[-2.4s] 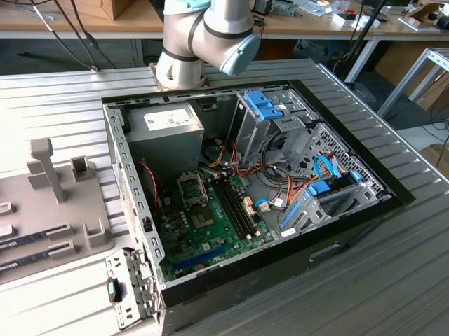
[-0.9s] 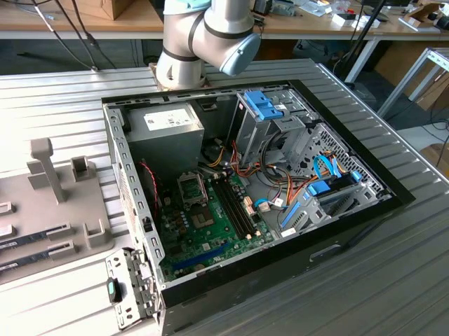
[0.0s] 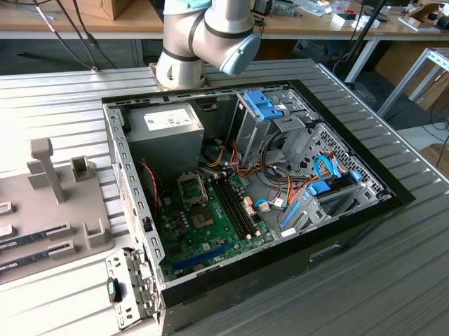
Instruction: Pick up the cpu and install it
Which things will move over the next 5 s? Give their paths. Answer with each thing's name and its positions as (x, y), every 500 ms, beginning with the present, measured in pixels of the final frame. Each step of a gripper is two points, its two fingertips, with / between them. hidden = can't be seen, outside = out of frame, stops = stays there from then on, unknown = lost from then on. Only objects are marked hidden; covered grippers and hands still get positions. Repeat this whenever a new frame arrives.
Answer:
gripper: outside outside outside outside outside outside outside outside outside stops

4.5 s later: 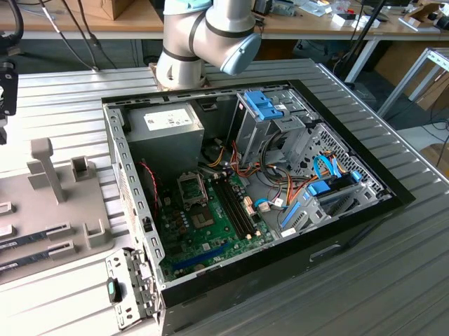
gripper: (0, 139)/outside (1, 139)/outside (3, 139)/outside (4, 139)/outside (5, 138)/outside (8, 138)/outside (11, 138)/outside (15, 137)/outside (18, 137)/outside (21, 137)/outside (22, 136)/outside

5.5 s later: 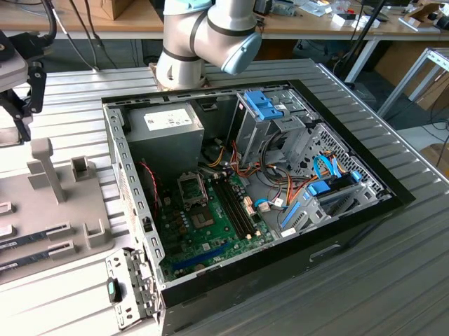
square silver CPU: (6, 137) (8, 137) (10, 137) (13, 136) (16, 136) (19, 136) (22, 136) (28, 135) (33, 135) (37, 134) (41, 134)
gripper: (24, 136)/outside (26, 136)/outside (29, 135)/outside (32, 135)/outside (35, 135)/(0, 140) (37, 135)/(3, 140) (40, 134)/(6, 139) (46, 134)/(12, 139) (50, 133)/(17, 138) (54, 133)/(22, 138) (58, 132)/(26, 137)

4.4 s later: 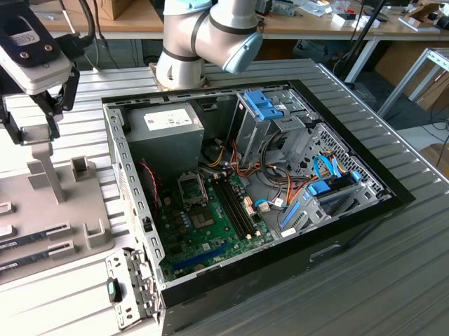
square silver CPU: (36, 134) (40, 134) (44, 134) (47, 133) (50, 133) (53, 133) (56, 132) (60, 132) (65, 132) (70, 131) (75, 131)
gripper: (53, 133)/(21, 138) (57, 133)/(25, 137) (61, 132)/(29, 137) (64, 132)/(32, 137) (66, 132)/(34, 137) (69, 132)/(37, 136) (72, 131)/(41, 136) (75, 131)/(44, 136) (78, 131)/(48, 136) (82, 131)/(51, 135) (85, 130)/(55, 135)

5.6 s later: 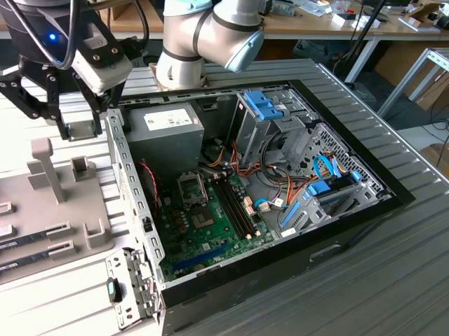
square silver CPU: (81, 130) (84, 130) (86, 130) (88, 130) (91, 129) (94, 129) (96, 129) (99, 129) (102, 129) (105, 129) (108, 129)
gripper: (96, 129)/(67, 134) (99, 129)/(70, 134) (101, 129)/(72, 134) (103, 129)/(75, 133) (106, 129)/(77, 133) (108, 129)/(80, 133) (110, 128)/(82, 133) (114, 128)/(86, 133) (116, 128)/(88, 132) (119, 128)/(91, 132) (122, 128)/(95, 132)

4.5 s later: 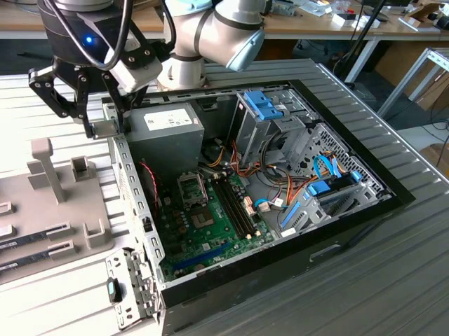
square silver CPU: (105, 129) (108, 129) (112, 129) (115, 129) (118, 129) (121, 129) (123, 129) (126, 129) (129, 129) (132, 129) (134, 129)
gripper: (119, 128)/(91, 132) (122, 128)/(95, 132) (125, 128)/(98, 132) (128, 128)/(102, 132) (131, 128)/(105, 132) (134, 128)/(108, 132) (137, 129)/(111, 133) (139, 129)/(113, 133) (141, 129)/(116, 133) (144, 129)/(119, 133) (146, 129)/(121, 133)

